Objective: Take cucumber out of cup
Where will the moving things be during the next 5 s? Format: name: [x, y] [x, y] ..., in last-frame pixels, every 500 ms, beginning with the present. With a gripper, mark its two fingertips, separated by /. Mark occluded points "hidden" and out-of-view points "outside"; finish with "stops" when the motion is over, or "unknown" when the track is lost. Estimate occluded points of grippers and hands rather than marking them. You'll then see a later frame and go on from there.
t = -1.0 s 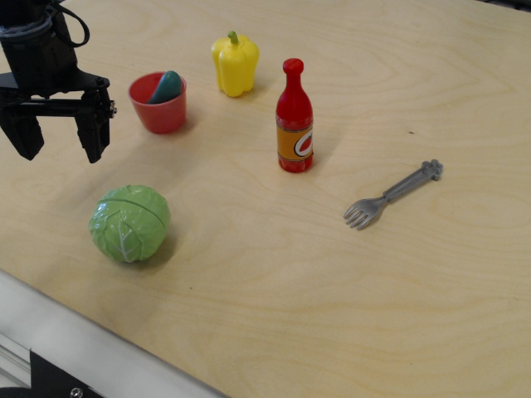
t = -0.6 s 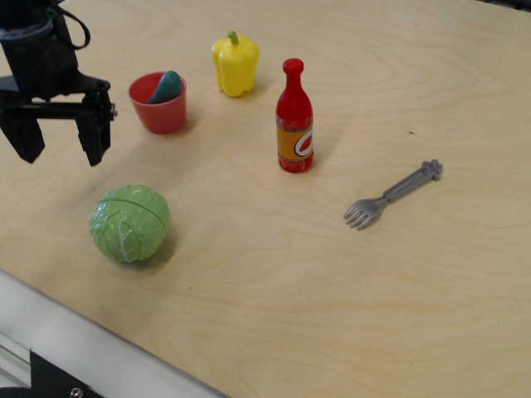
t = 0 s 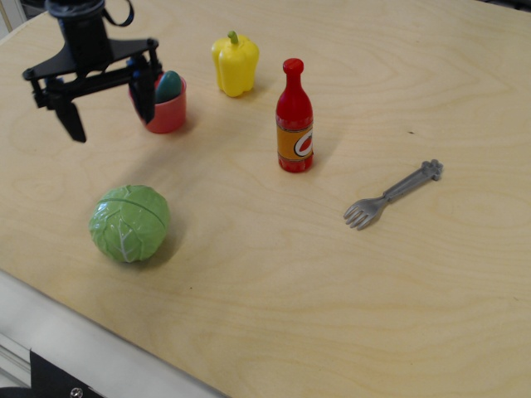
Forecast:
dark green toy cucumber: [163, 95] [163, 95] [163, 95] [163, 95] [163, 95] [165, 95] [141, 69] [129, 44] [150, 74] [205, 142] [227, 191]
red plastic cup: [158, 102] [158, 102] [158, 102] [158, 102] [158, 102] [158, 102] [150, 104] stops
black robot gripper: [82, 141]/[148, 123] [123, 100]/[167, 71] [151, 93]/[179, 58] [160, 96]/[183, 67] [168, 100]/[187, 77] [171, 101]/[186, 83] [148, 75]/[162, 57] [135, 51]/[152, 31] [155, 87]/[178, 64] [203, 161]/[233, 139] [222, 213]/[256, 194]

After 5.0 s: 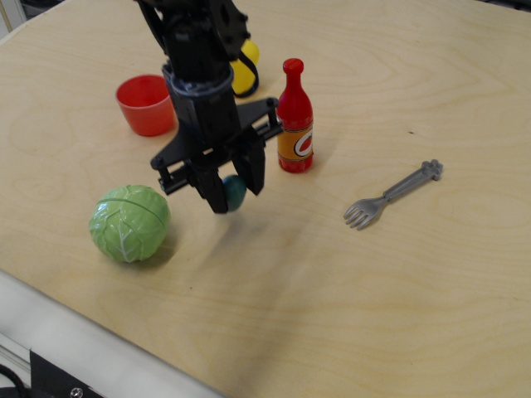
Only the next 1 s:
dark green toy cucumber: [227, 191] [228, 213] [229, 235]
black robot gripper: [222, 213]/[256, 194] [222, 240]/[261, 220] [222, 266]/[266, 245]

